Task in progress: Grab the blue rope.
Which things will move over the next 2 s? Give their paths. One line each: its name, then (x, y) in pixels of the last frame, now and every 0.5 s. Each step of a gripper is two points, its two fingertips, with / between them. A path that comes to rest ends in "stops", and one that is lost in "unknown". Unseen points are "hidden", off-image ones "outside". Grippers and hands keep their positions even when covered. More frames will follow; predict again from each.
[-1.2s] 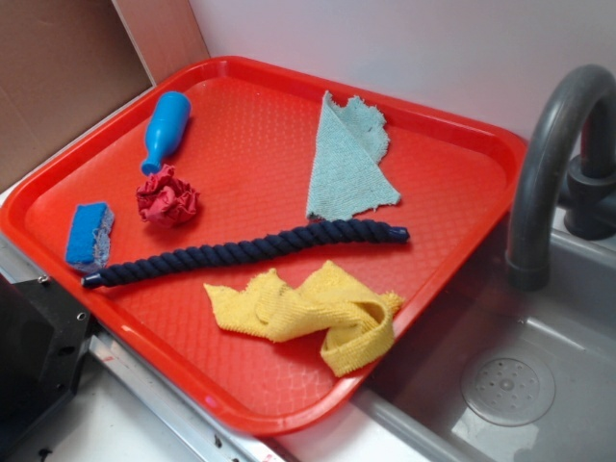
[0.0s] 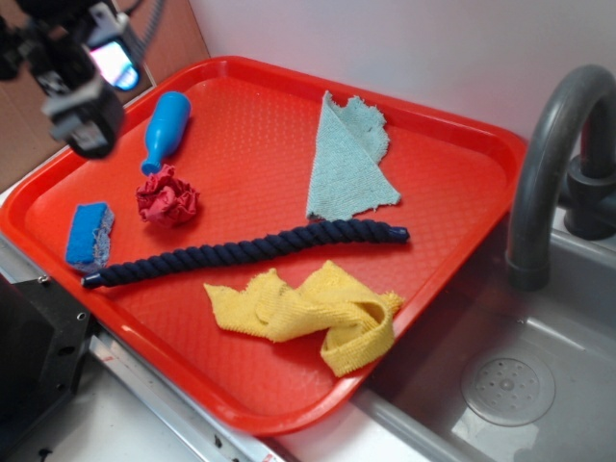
dark blue rope: (246, 251) (246, 251) (246, 251) (253, 252) (260, 247)
robot's right gripper: (128, 102)/(109, 152) (200, 173)/(187, 228) (230, 227)/(215, 278) (247, 247)/(231, 304) (249, 270)/(237, 307)

